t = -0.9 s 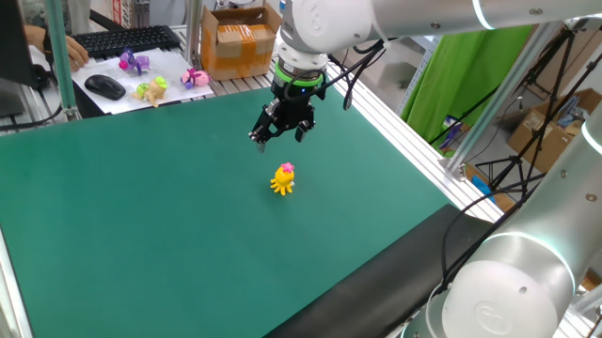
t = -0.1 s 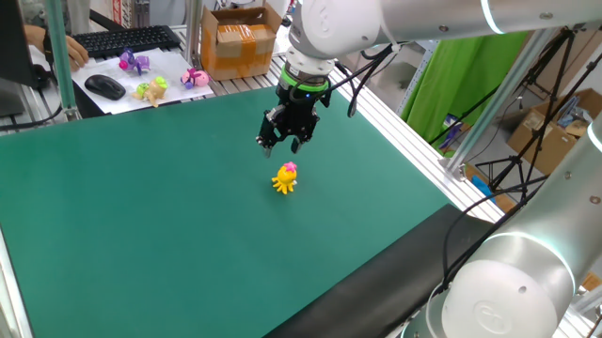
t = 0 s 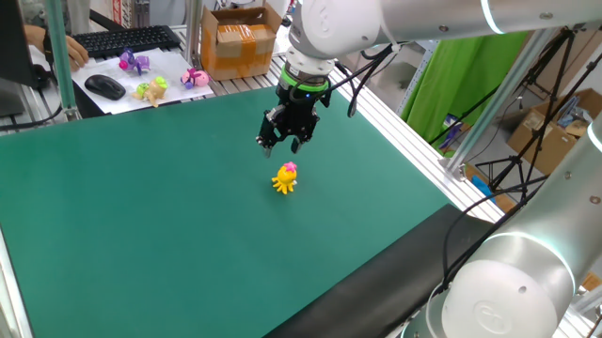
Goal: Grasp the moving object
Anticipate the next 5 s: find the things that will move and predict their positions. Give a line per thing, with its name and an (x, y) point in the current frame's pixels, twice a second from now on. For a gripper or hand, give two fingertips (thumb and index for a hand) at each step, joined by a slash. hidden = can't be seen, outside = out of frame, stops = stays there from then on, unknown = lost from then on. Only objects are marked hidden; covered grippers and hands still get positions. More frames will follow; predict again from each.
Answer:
black two-finger gripper: (267, 156)/(294, 152) (271, 152)/(294, 147) (274, 151)/(299, 142) (276, 152)/(302, 141) (279, 156)/(303, 145) (275, 167)/(297, 155) (283, 165)/(305, 154) (284, 174)/(303, 163) (286, 176)/(302, 166) (287, 171)/(302, 163) (289, 166)/(302, 160)
human hand: (83, 54)/(87, 62) (83, 54)/(87, 62) (83, 54)/(87, 62) (82, 51)/(87, 60) (80, 46)/(85, 54) stops

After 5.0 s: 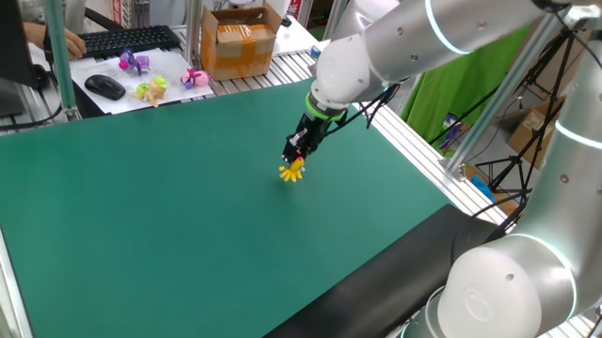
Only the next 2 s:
yellow toy octopus with pink bow: (293, 169) (295, 165) (294, 161) (292, 156) (291, 154)
black two-finger gripper: (289, 166)/(302, 160) (290, 162)/(304, 156) (289, 157)/(302, 152) (286, 152)/(301, 147) (285, 150)/(300, 146)

